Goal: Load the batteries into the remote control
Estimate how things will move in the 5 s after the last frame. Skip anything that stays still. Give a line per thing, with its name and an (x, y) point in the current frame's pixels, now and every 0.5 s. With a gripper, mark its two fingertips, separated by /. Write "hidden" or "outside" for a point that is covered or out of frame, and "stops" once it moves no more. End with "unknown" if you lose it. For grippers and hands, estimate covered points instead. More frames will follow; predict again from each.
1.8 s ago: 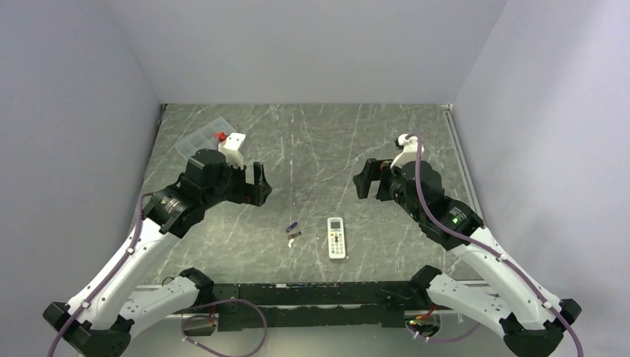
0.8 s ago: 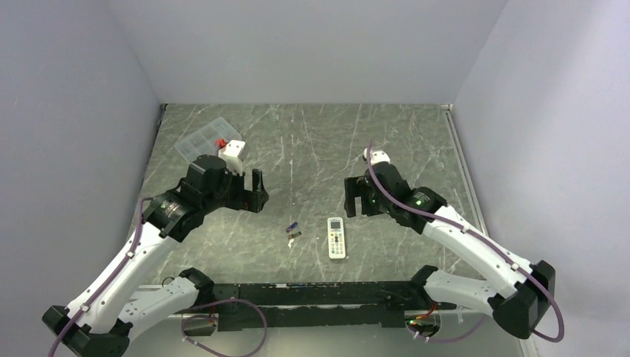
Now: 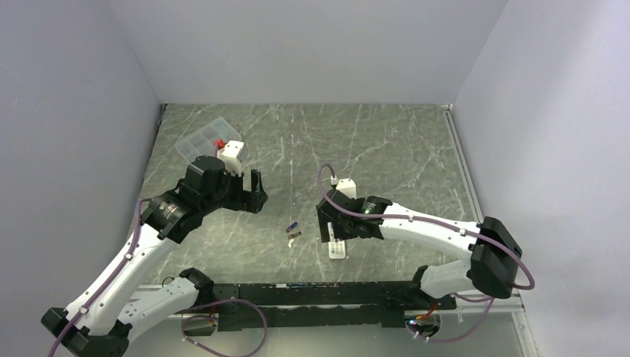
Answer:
white remote control: (337, 238) (337, 238) (337, 238) (337, 238) (338, 236) (334, 233) (322, 239) (310, 245) (304, 244) (300, 242) (299, 241)
robot's left gripper: (238, 190)/(266, 196) (237, 191)/(265, 197) (237, 191)/(265, 197) (237, 191)/(265, 197) (239, 192)/(267, 198) (252, 200)/(278, 206) (273, 213)/(293, 216) (284, 228)/(300, 226) (288, 237)/(299, 234) (292, 238)/(298, 236) (294, 237)/(297, 236)
robot's right gripper: (326, 235)/(353, 230) (324, 241)/(350, 239) (326, 246)/(349, 244) (329, 248)/(344, 247) (330, 245)/(345, 244) (331, 246)/(346, 241) (323, 255)/(334, 244) (314, 260)/(321, 245) (312, 257)/(318, 241) stops

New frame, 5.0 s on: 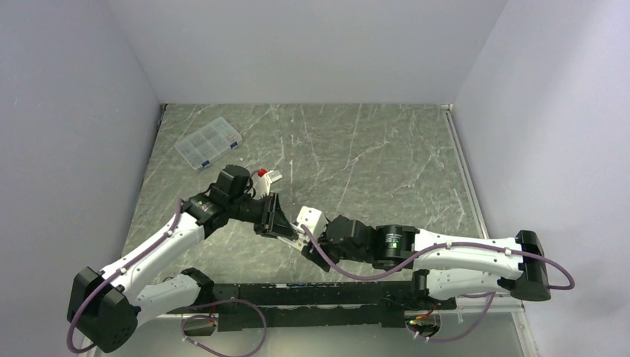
white remote control: (299, 241) (302, 237) (306, 235) (305, 233) (303, 231) (301, 231) (300, 231) (301, 229) (308, 229) (318, 222) (319, 217)
robot's left gripper: (294, 237)/(297, 236) (296, 236)/(298, 234) (296, 234)/(298, 230) (293, 233)/(295, 228) (293, 232)/(295, 227) (294, 234)/(296, 228) (295, 233)/(296, 227) (296, 234)/(299, 222) (293, 229)/(302, 212) (285, 228)/(300, 219) (281, 225)/(296, 223)
robot's right gripper: (306, 257)/(315, 236) (310, 253)/(325, 222) (315, 252)/(327, 219) (309, 255)/(316, 223) (305, 249)/(311, 219) (304, 243)/(309, 220) (306, 233)/(308, 226) (308, 231)/(309, 224) (315, 230)/(317, 223) (322, 231)/(325, 224) (325, 224)/(329, 217)

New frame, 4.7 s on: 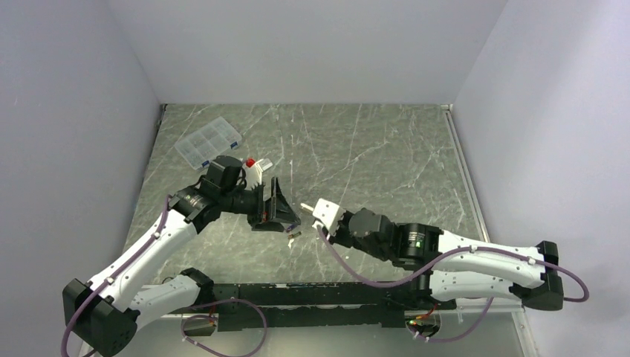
white remote control: (322, 215) (316, 219) (310, 222) (305, 225) (302, 226) (302, 227) (302, 228) (302, 229) (300, 227) (297, 221) (296, 220)
beige battery cover: hidden hidden hidden (318, 233) (315, 233) (315, 234) (315, 235) (315, 234) (313, 231) (309, 224) (308, 222)
robot's left gripper: (284, 228)/(300, 221) (277, 221)/(292, 223) (280, 223)/(293, 228) (285, 227)/(292, 232) (289, 228)/(292, 230) (289, 226)/(293, 231) (291, 227)/(292, 229) (291, 227)/(292, 229) (290, 226)/(292, 227) (288, 220)/(290, 220) (287, 222)/(289, 221)
robot's right gripper: (325, 224)/(328, 216) (321, 230)/(324, 223) (313, 240)/(315, 234) (305, 235)/(305, 231) (303, 235)/(302, 232) (303, 236)/(302, 234) (303, 237)/(302, 235) (304, 237)/(304, 232) (311, 231)/(315, 221) (323, 223)/(334, 213) (321, 221)/(330, 216)

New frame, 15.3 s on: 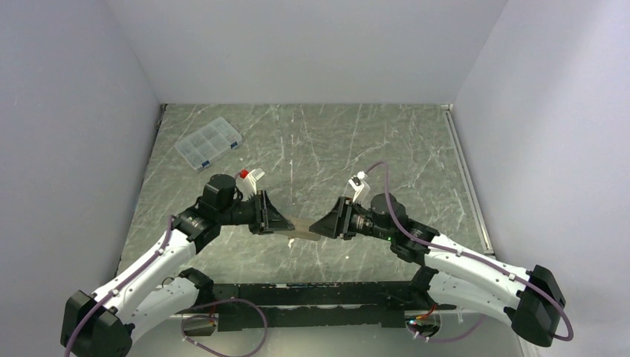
white remote control: (298, 229) (297, 229) (297, 228) (297, 227) (299, 216) (300, 204) (301, 202) (298, 201) (294, 200) (285, 220) (278, 243)
beige battery cover: (310, 232) (309, 232) (309, 231) (309, 230) (310, 220) (308, 212) (304, 221) (307, 233) stops
robot's left gripper: (290, 228)/(293, 227) (289, 228)/(292, 227) (290, 228)/(293, 226) (292, 227)/(295, 225) (292, 217)/(296, 216) (294, 203)/(299, 202) (299, 204)/(304, 205) (295, 204)/(301, 206) (291, 201)/(297, 203) (283, 224)/(289, 224) (276, 242)/(281, 242)
robot's right gripper: (309, 228)/(317, 228) (310, 227)/(317, 228) (312, 228)/(320, 228) (316, 229)/(326, 229) (326, 228)/(338, 229) (334, 227)/(348, 227) (337, 227)/(351, 227) (338, 227)/(352, 227) (333, 233)/(346, 230) (318, 236)/(331, 229) (313, 232)/(324, 224)

